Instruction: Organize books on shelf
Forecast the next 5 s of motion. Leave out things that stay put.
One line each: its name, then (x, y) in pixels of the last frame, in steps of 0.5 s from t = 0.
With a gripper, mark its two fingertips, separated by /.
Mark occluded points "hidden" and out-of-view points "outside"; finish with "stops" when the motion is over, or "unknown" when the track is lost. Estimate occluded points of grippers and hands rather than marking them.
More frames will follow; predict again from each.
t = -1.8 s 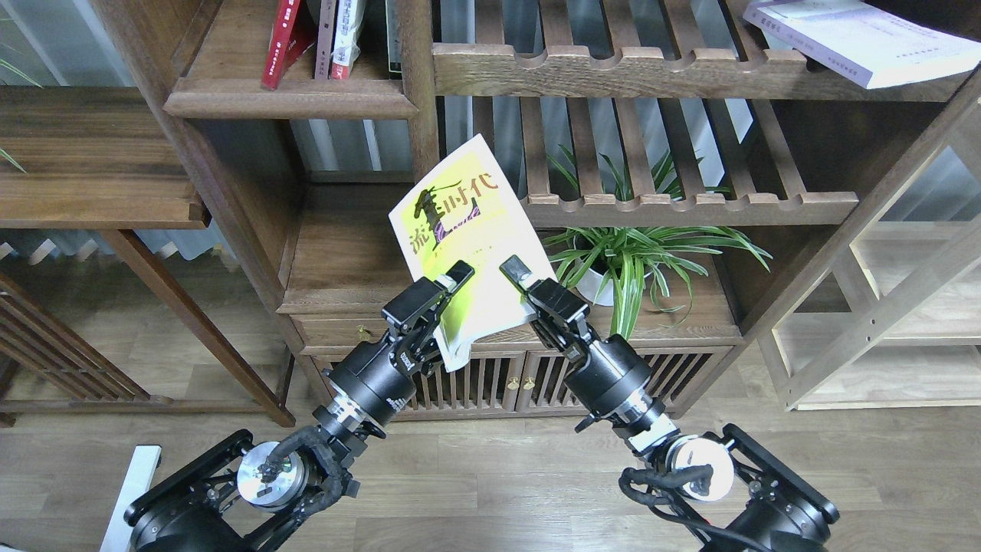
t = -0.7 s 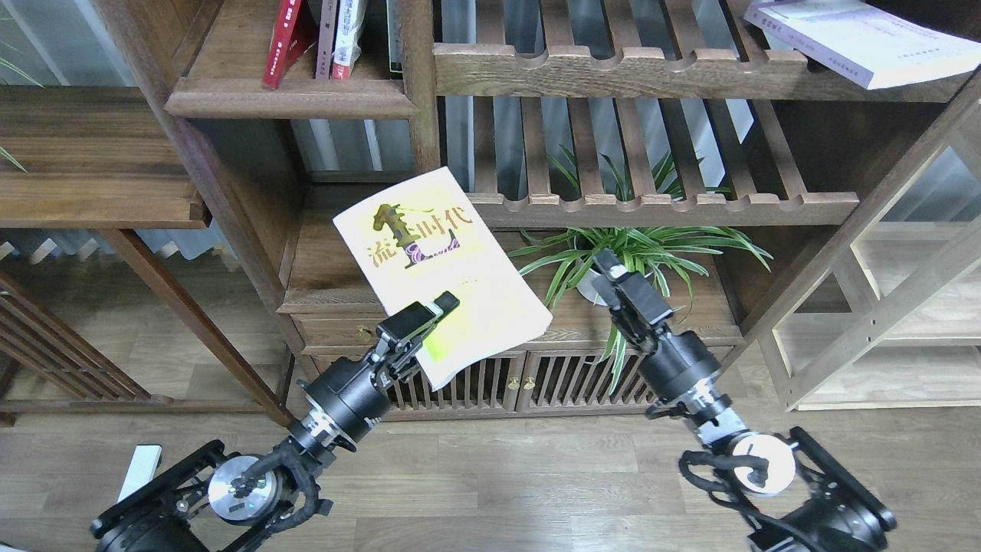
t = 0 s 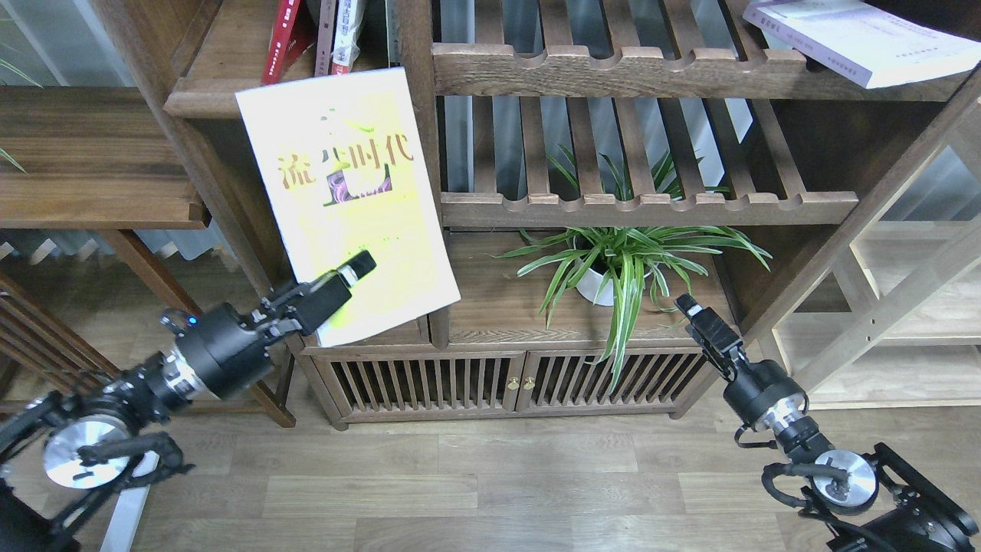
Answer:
yellow-green book: (348, 207) (203, 80) (134, 41) (130, 23) (165, 18) (141, 15) (177, 15) (204, 13) (210, 6) hidden (233, 5)
robot's left gripper: (374, 247)/(374, 247) (224, 114)/(224, 114) (133, 74)/(133, 74) (165, 47)/(165, 47) (193, 21)/(193, 21) outside outside outside outside outside outside
robot's right gripper: (713, 298)/(667, 329) (720, 301)/(672, 333) (718, 299)/(670, 331) (710, 286)/(662, 318) (705, 271)/(656, 303) (702, 271)/(654, 304) (706, 266)/(657, 299) (713, 264)/(664, 298) (718, 261)/(667, 293) (729, 258)/(678, 289) (728, 257)/(677, 289)

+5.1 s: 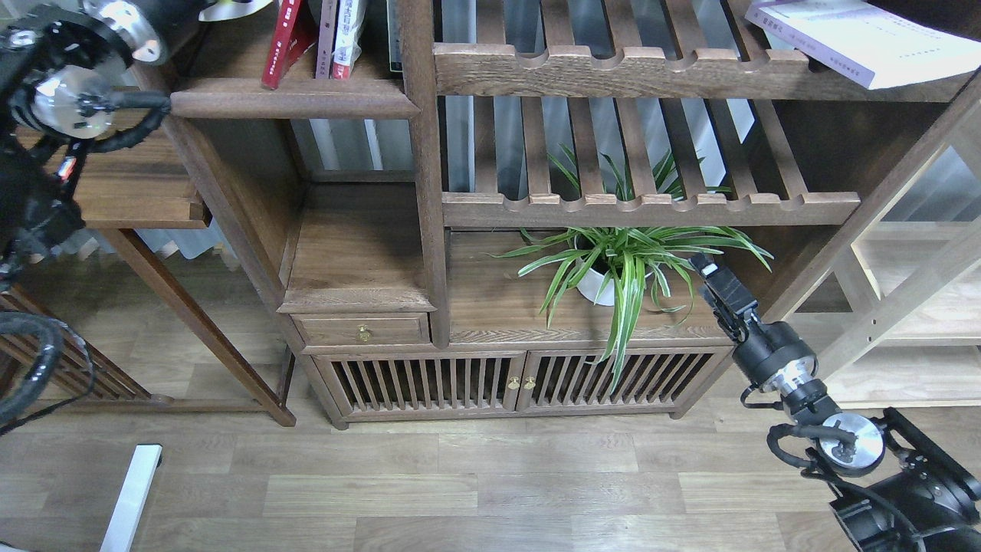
yellow-green book: (233, 5) (241, 11) (249, 18) (245, 26) stops
robot's left gripper: outside outside outside outside outside outside outside outside outside/(410, 76) (453, 181)/(511, 247) (455, 258)/(507, 320)
robot's right gripper: (728, 257)/(677, 289) (728, 257)/(677, 289) (729, 258)/(677, 289) (729, 258)/(678, 290) (728, 257)/(676, 289) (730, 256)/(679, 288) (736, 234)/(683, 266) (773, 220)/(716, 250) (837, 187)/(771, 213) (872, 150)/(797, 174) (928, 117)/(844, 146)

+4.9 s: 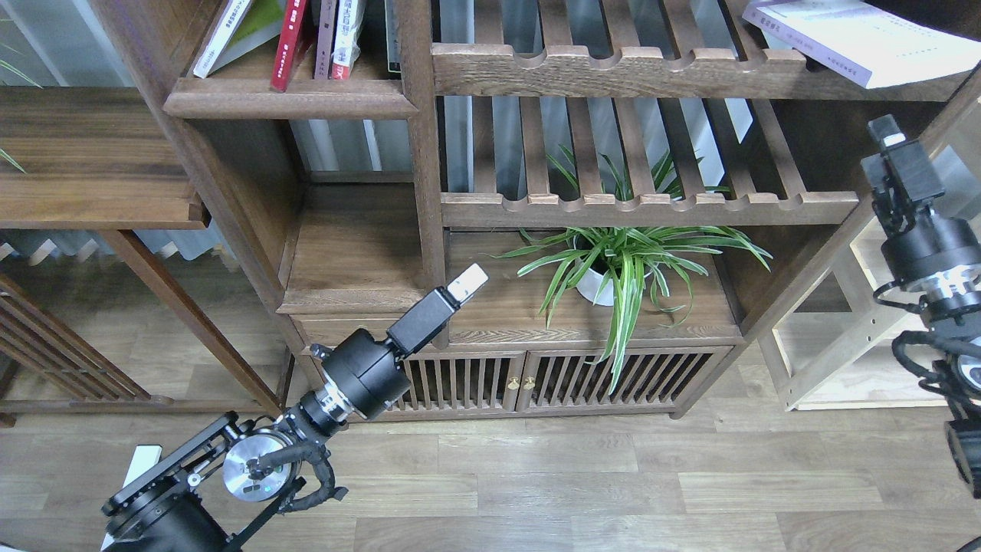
pale lavender book: (863, 37) (863, 37) (860, 34) (857, 34) (852, 23) (857, 27) (888, 19) (868, 20) (820, 90) (753, 170) (681, 224)
robot's left gripper: (458, 250)/(510, 313) (436, 290)/(486, 350) (426, 280)/(475, 340) (421, 271)/(470, 332) (408, 262)/(458, 321) (407, 264)/(458, 323) (406, 269)/(456, 326) (394, 279)/(443, 335) (398, 286)/(446, 341) (411, 299)/(459, 349) (429, 327)/(474, 377)
robot's right gripper: (921, 124)/(838, 153) (971, 58)/(877, 91) (977, 30)/(881, 67) (940, 39)/(855, 75) (890, 46)/(886, 48) (896, 62)/(896, 62) (935, 29)/(935, 29) (887, 56)/(887, 56) (859, 167)/(859, 167) (799, 231)/(799, 231) (726, 270)/(726, 270)

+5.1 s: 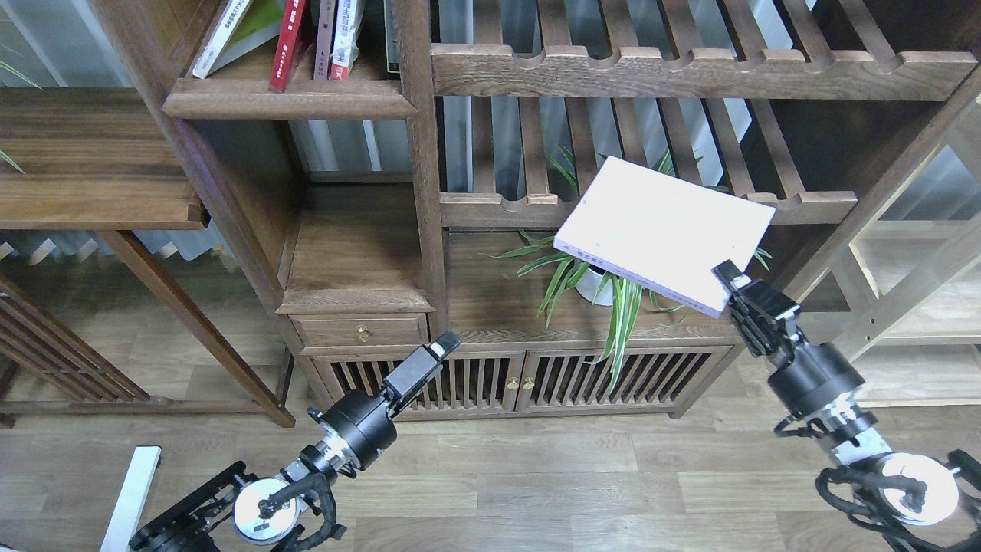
pale lavender book: (664, 236) (584, 225) (563, 236) (512, 232) (494, 247) (492, 245) (492, 245) (491, 242) (489, 238) (490, 239) (405, 211)
robot's left gripper: (431, 326)/(477, 375) (444, 299)/(495, 344) (435, 241)/(491, 283) (444, 223)/(500, 266) (448, 218)/(499, 257) (450, 212)/(502, 251) (472, 217)/(490, 231) (484, 222)/(484, 222) (479, 222)/(479, 222) (511, 225)/(511, 225) (413, 197)/(413, 197)
robot's right gripper: (715, 269)/(715, 269) (642, 260)/(642, 260) (620, 270)/(620, 270) (569, 269)/(568, 270) (548, 287)/(547, 287) (542, 290)/(541, 291) (536, 293)/(535, 294) (540, 287)/(530, 297) (560, 270)/(520, 306) (617, 246)/(567, 286) (678, 204)/(622, 239)

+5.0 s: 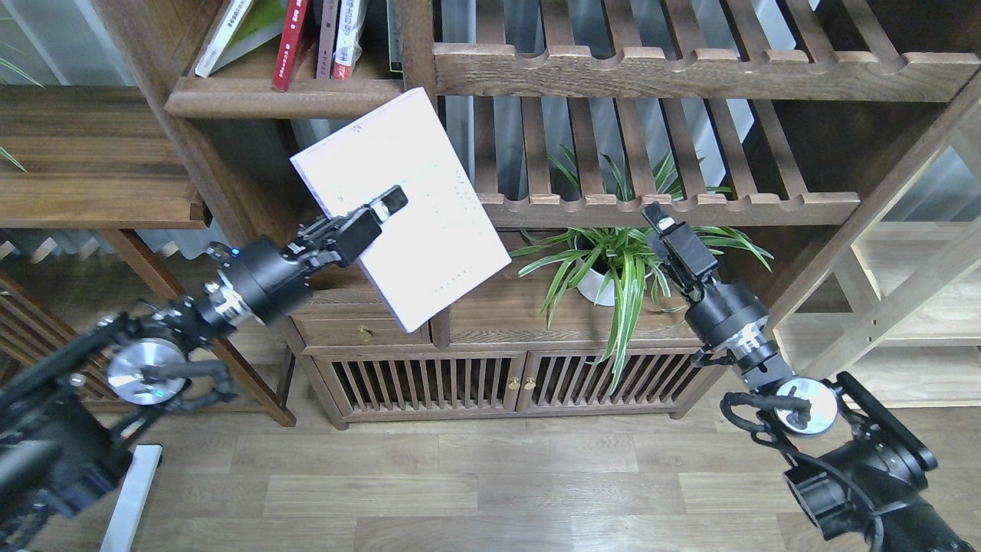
pale lavender book: (402, 210) (373, 160) (289, 93) (272, 57) (286, 28) (248, 13) (197, 8) (159, 5) (169, 7) (179, 10) (195, 8)
robot's left gripper: (410, 195)/(410, 195) (390, 149)/(390, 149) (308, 79)/(308, 79) (294, 41)/(294, 41) (290, 5)/(290, 5) outside outside outside outside outside outside
robot's right gripper: (678, 204)/(623, 239) (696, 208)/(641, 242) (705, 217)/(651, 248) (715, 205)/(659, 236) (713, 205)/(658, 236) (716, 205)/(661, 237) (717, 211)/(662, 242) (718, 203)/(662, 232) (725, 183)/(667, 212) stops

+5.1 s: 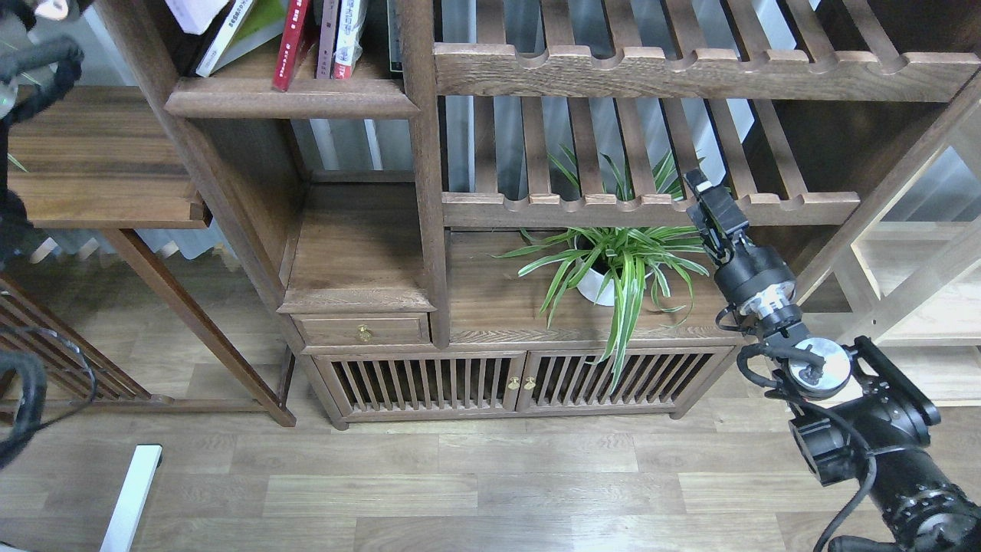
pale lavender book: (198, 8) (201, 2) hidden hidden hidden (208, 26) (208, 26) (208, 26) (208, 26) hidden (208, 26)
robot's left gripper: outside outside outside outside outside outside outside outside outside outside (355, 89)/(411, 150)
robot's right gripper: (722, 177)/(664, 206) (724, 176)/(665, 205) (723, 178)/(664, 206) (723, 180)/(665, 208) (725, 181)/(666, 209) (725, 179)/(666, 207) (730, 177)/(671, 205) (736, 176)/(677, 206) (747, 175)/(688, 205) (757, 193)/(696, 223) (755, 279)/(698, 307)

